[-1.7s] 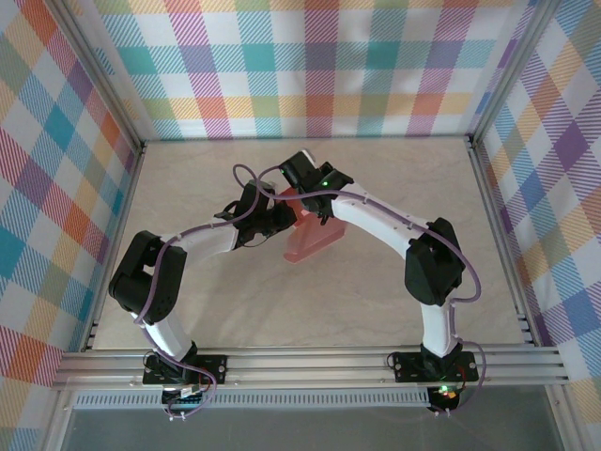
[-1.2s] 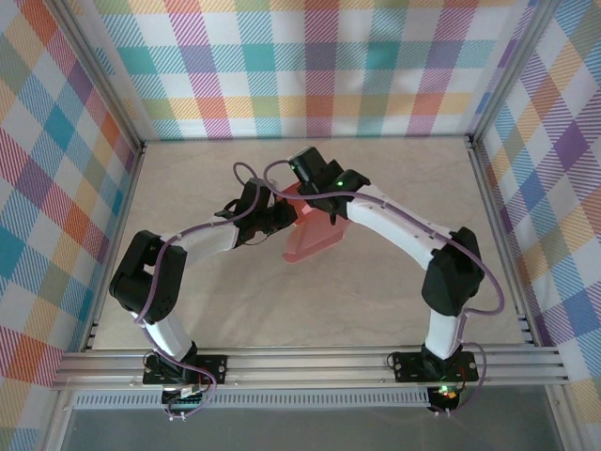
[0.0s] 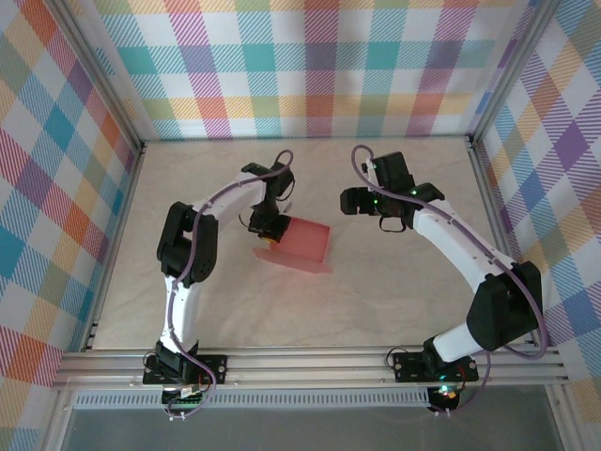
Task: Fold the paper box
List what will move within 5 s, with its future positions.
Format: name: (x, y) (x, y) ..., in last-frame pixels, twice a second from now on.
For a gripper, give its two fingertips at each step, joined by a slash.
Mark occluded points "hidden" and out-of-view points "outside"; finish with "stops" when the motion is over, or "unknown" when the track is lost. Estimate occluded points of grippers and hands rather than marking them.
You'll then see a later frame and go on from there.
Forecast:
pink paper box: (299, 244) (294, 248) (290, 252) (290, 252) (299, 241) (314, 227) (322, 219) (318, 212) (312, 202) stops
robot's left gripper: (273, 242)/(274, 242) (263, 247)/(274, 251) (257, 218)/(285, 226) (198, 218)/(233, 214) (198, 219)/(233, 211) (216, 227)/(248, 219) (233, 245)/(263, 237) (232, 245)/(262, 235) (252, 246)/(274, 236) (276, 230)/(287, 225) (280, 227)/(288, 224)
robot's right gripper: (346, 202)/(372, 200) (345, 205)/(371, 202) (331, 213)/(354, 207) (296, 230)/(316, 219) (306, 228)/(324, 222) (349, 226)/(372, 228) (359, 243)/(375, 245) (319, 252)/(330, 253) (312, 234)/(329, 232) (340, 218)/(348, 220) (340, 218)/(344, 219)

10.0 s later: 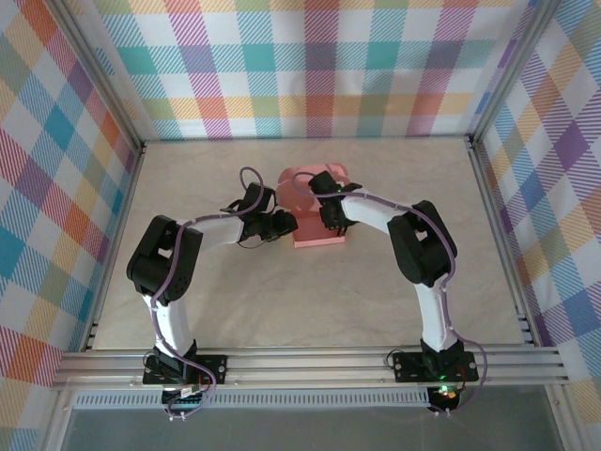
pink paper box: (316, 203) (316, 203) (316, 203) (316, 204) (319, 207) (321, 216) (322, 223) stops
robot's left gripper: (291, 230)/(296, 227) (291, 229)/(297, 226) (286, 224)/(296, 220) (287, 223)/(299, 218) (293, 230)/(303, 226) (294, 244)/(305, 239) (270, 223)/(298, 221) (265, 179)/(295, 190) (266, 186)/(294, 198) stops
robot's right gripper: (337, 220)/(345, 218) (343, 219)/(344, 219) (333, 218)/(352, 214) (336, 215)/(353, 218) (331, 230)/(345, 233) (334, 244)/(350, 248) (344, 226)/(365, 225) (352, 199)/(368, 188) (349, 198)/(354, 188) (351, 204)/(352, 200) (351, 206)/(354, 199)

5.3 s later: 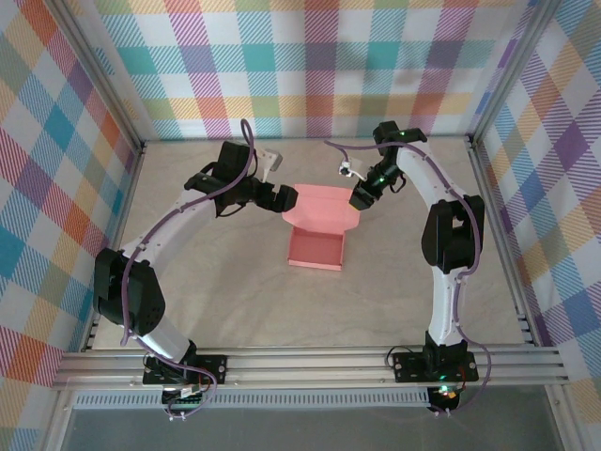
robot's left gripper: (265, 186)/(293, 196) (265, 186)/(293, 196) (265, 186)/(293, 196) (268, 190)/(293, 200) (278, 178)/(290, 191) (287, 192)/(291, 200) (290, 193)/(293, 201) (286, 188)/(292, 206) (284, 192)/(286, 206) (287, 199)/(287, 207) (288, 203)/(288, 203)
robot's right gripper: (352, 206)/(356, 198) (353, 209)/(356, 203) (352, 211)/(354, 207) (353, 210)/(353, 210) (351, 211)/(351, 211) (350, 213)/(350, 212) stops

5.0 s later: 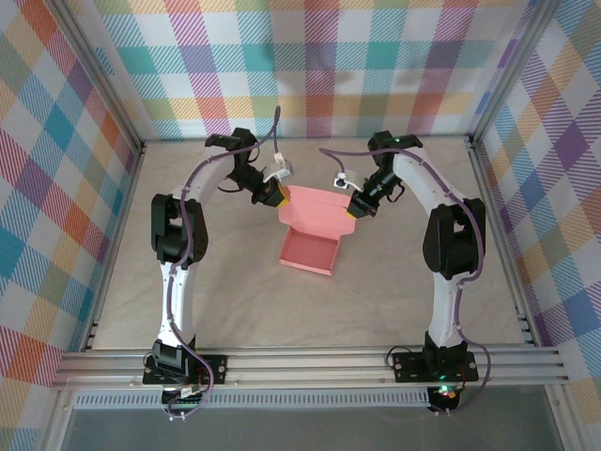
pink paper box: (314, 227) (316, 223) (320, 213) (323, 204) (328, 204) (335, 210) (339, 212) (343, 214) (347, 215) (345, 224) (344, 231)
robot's left gripper: (287, 203)/(287, 203) (288, 202)/(288, 202) (296, 192)/(296, 192) (296, 182)/(296, 182) (308, 191)/(308, 191) (311, 197)/(311, 197) (310, 195)/(310, 195) (314, 200)/(314, 200) (318, 207)/(318, 207) (317, 210)/(317, 210) (316, 221)/(316, 221)
robot's right gripper: (348, 216)/(348, 216) (349, 210)/(349, 210) (351, 190)/(351, 190) (346, 194)/(347, 194) (357, 189)/(357, 189) (358, 199)/(358, 199) (355, 204)/(356, 204) (361, 207)/(361, 207) (364, 212)/(365, 213) (364, 218)/(364, 218) (363, 226)/(363, 226)

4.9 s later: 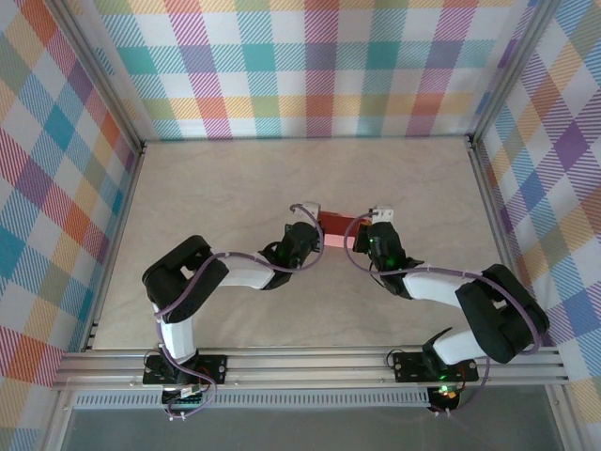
robot's left gripper: (316, 220)/(316, 220) (315, 223)/(315, 223) (318, 225)/(318, 225) (319, 225)/(319, 225) (317, 234)/(317, 234) (302, 244)/(315, 249) (296, 235)/(317, 246) (321, 218)/(334, 222) (320, 231)/(327, 232) (309, 241)/(320, 243) (302, 227)/(322, 230)
robot's right gripper: (363, 225)/(363, 225) (357, 227)/(365, 227) (347, 230)/(373, 228) (357, 223)/(389, 220) (356, 206)/(380, 220) (354, 218)/(377, 234) (365, 214)/(385, 231) (365, 228)/(379, 240) (364, 240)/(373, 248) (358, 226)/(370, 234) (366, 220)/(384, 233)

